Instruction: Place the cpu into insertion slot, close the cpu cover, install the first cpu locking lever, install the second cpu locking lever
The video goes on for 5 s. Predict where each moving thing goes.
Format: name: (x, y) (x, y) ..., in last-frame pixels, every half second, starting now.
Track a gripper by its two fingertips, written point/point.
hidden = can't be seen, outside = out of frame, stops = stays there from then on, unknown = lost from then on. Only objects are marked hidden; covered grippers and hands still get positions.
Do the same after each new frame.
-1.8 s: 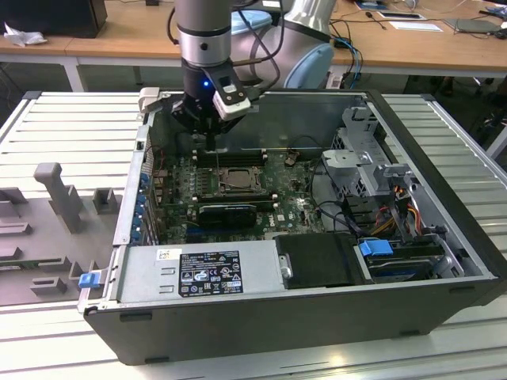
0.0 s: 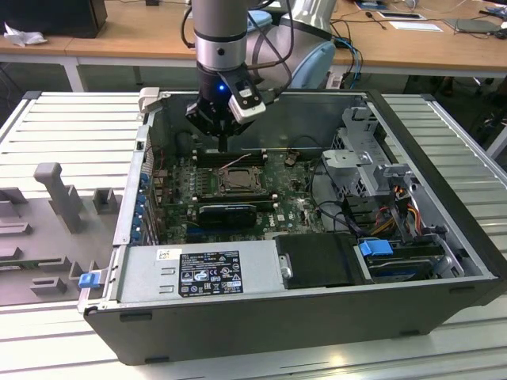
gripper: (224, 151)/(223, 151) (224, 151)/(223, 151) (224, 152)/(224, 152) (227, 154)/(227, 154) (227, 154)/(227, 154) (228, 154)/(227, 154) (228, 154)/(228, 154) (229, 154)/(229, 154) (233, 157)/(233, 157) (239, 157)/(238, 157) (240, 157)/(240, 157)

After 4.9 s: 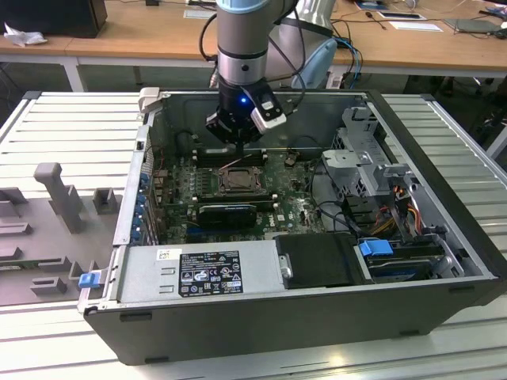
gripper: (239, 157)/(239, 157) (243, 159)/(242, 159) (245, 161)/(244, 161) stops

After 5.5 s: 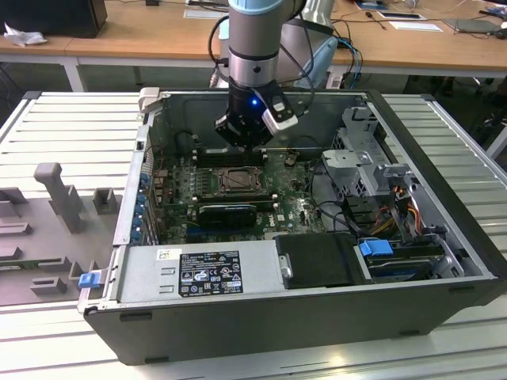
gripper: (248, 161)/(247, 161) (248, 157)/(248, 157) (249, 164)/(249, 164) (250, 173)/(250, 173) (251, 175)/(250, 175) (251, 177)/(251, 177) (252, 182)/(251, 182) (248, 182)/(248, 182) (241, 184)/(241, 184) (231, 185)/(231, 185) (230, 190)/(229, 190)

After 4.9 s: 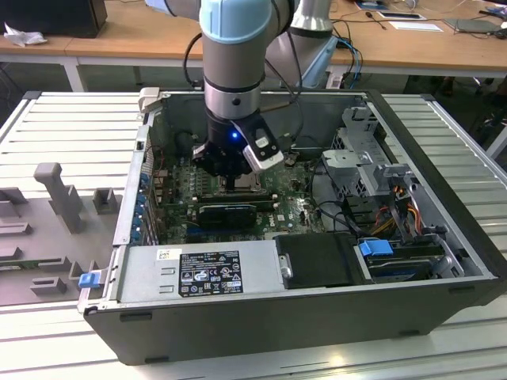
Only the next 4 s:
gripper: (230, 188)/(230, 188) (227, 192)/(227, 192) (225, 192)/(225, 192) (221, 193)/(221, 193) (221, 193)/(221, 193) (220, 194)/(219, 194) (219, 192)/(219, 192) stops

